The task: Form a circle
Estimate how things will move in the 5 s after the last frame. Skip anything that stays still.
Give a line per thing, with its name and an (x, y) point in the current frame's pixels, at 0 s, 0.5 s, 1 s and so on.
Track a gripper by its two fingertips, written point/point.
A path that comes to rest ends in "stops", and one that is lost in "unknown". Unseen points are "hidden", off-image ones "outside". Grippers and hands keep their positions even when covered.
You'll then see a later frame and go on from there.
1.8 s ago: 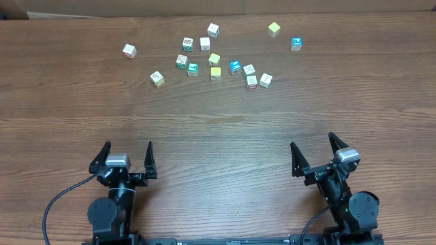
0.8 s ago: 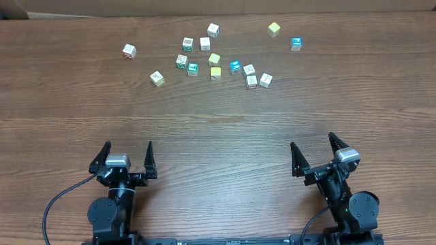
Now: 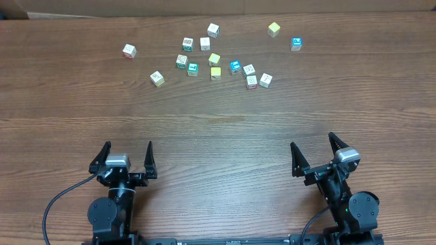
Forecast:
robot's left gripper: (110, 144)/(147, 144) (110, 143)/(147, 143) (98, 133)/(142, 137) (55, 86)/(117, 96) outside/(111, 2) outside outside (112, 1)/(112, 1) outside (144, 9)/(144, 9) (148, 29)/(148, 29)

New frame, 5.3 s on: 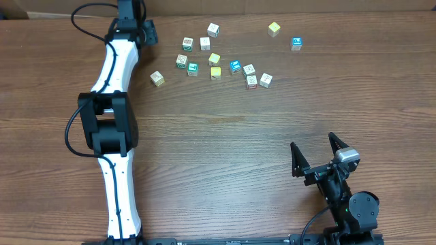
white block with red letter face: hidden hidden hidden hidden hidden hidden hidden hidden hidden (127, 93) (160, 121)
robot's left gripper: (131, 35)/(149, 30) (124, 42)/(141, 37) (127, 47)/(138, 44) (119, 48)/(136, 43) (117, 53)/(129, 50) (124, 55)/(134, 52) (126, 55)/(135, 52) (127, 54)/(133, 52) (97, 20)/(104, 18) (107, 77)/(114, 74) (158, 116)/(164, 115)

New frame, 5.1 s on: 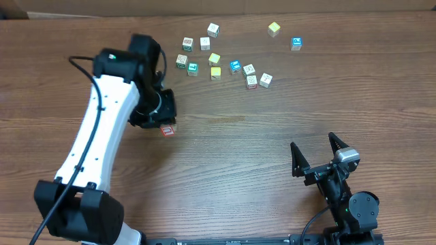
white block with red letter face: (168, 128) (189, 140) (193, 140) hidden hidden hidden hidden hidden hidden hidden (187, 133)
robot's left gripper: (163, 123)/(169, 121) (184, 136)/(189, 134) (188, 137)/(193, 135) (185, 138)/(189, 135) (183, 129)/(188, 126) (181, 133)/(189, 128) (180, 134)/(190, 128) (180, 133)/(187, 129) (175, 136)/(191, 125) (170, 99)/(194, 90) (162, 17)/(190, 13)

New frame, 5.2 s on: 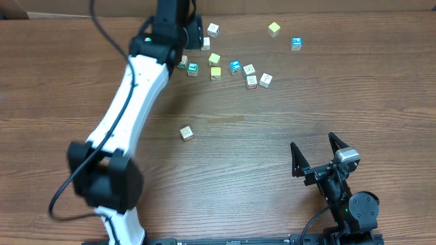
block with teal number face: (193, 69) (193, 69) (193, 69) hidden hidden hidden hidden hidden hidden (217, 135) hidden
robot's left gripper: (169, 26)/(194, 23) (185, 54)/(202, 56) (187, 65)/(204, 67) (187, 66)/(203, 67) (189, 64)/(201, 65) (190, 65)/(199, 65) (191, 65)/(199, 66) (190, 62)/(195, 63) (179, 61)/(185, 62) (203, 106)/(209, 107) (220, 130)/(225, 131)

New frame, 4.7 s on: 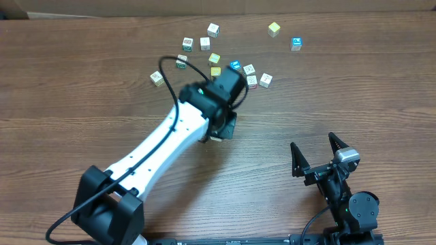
robot's left gripper: (214, 126)/(219, 127) (217, 133)/(221, 134) (212, 138)/(217, 140) (209, 131)/(214, 133) (208, 137)/(212, 139) (203, 131)/(207, 134) (202, 133)/(206, 136) (199, 132)/(208, 139) stops

